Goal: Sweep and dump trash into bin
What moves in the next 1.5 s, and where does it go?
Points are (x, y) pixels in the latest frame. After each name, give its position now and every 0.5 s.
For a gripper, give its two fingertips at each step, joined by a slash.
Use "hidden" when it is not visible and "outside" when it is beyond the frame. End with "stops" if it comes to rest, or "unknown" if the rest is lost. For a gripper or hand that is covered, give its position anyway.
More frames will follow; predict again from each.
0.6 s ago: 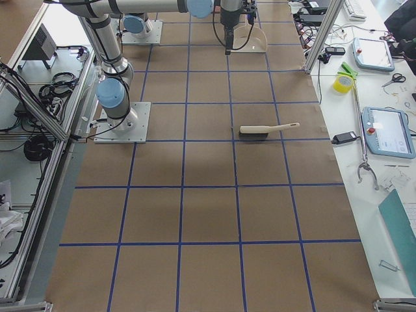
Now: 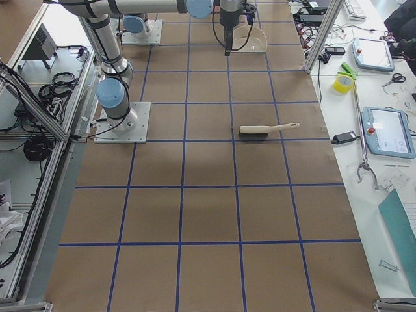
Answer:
robot's left gripper: outside/(241, 5) outside outside outside

